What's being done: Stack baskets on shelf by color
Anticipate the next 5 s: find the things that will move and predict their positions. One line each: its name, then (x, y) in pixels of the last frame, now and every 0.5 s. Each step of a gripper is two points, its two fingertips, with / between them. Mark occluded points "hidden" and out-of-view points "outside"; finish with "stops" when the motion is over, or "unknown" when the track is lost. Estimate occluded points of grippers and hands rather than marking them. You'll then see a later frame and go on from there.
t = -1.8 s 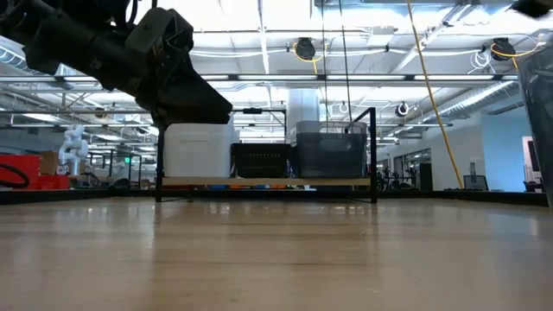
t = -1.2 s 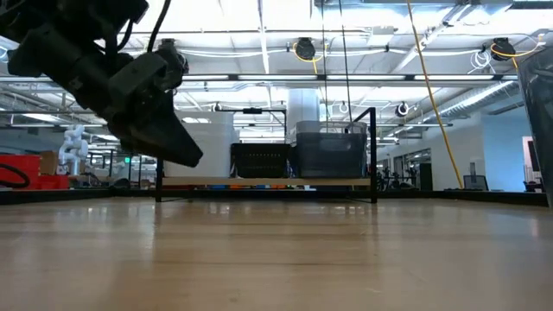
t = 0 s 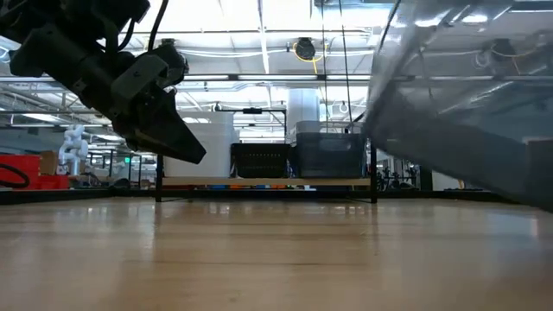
translucent gray plastic basket: (493, 91) (487, 116) (482, 147) (483, 170) (434, 123) (323, 34) (309, 59) (319, 103) (332, 112) (331, 118) (332, 134)
left gripper: (206, 152)/(198, 163) (205, 152)/(197, 163) (204, 151)/(196, 163) (202, 152)/(194, 164) (200, 153)/(192, 166) (200, 152)/(192, 165) (199, 152)/(192, 164) (199, 152)/(191, 164) (200, 151)/(192, 163) (204, 143)/(196, 156) (207, 92)/(202, 105)
right gripper: outside outside outside (530, 107)/(539, 110) outside outside (329, 57)/(333, 59) (342, 96)/(346, 98) (350, 99)/(354, 101) (340, 95)/(344, 97) (341, 71)/(344, 73)

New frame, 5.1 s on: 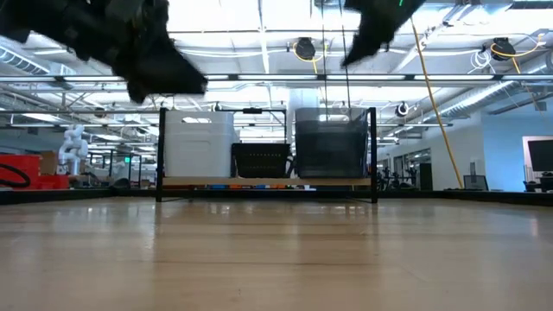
left gripper: (207, 80)/(203, 93) (168, 39)/(164, 50) (145, 82)/(142, 93) (137, 84)/(137, 96) (131, 67)/(131, 74) (133, 71)/(133, 77) (137, 80)/(137, 86) stops
right gripper: (341, 65)/(345, 67) (395, 0)/(397, 3) (432, 26)/(433, 31) (438, 32)/(438, 37) stops

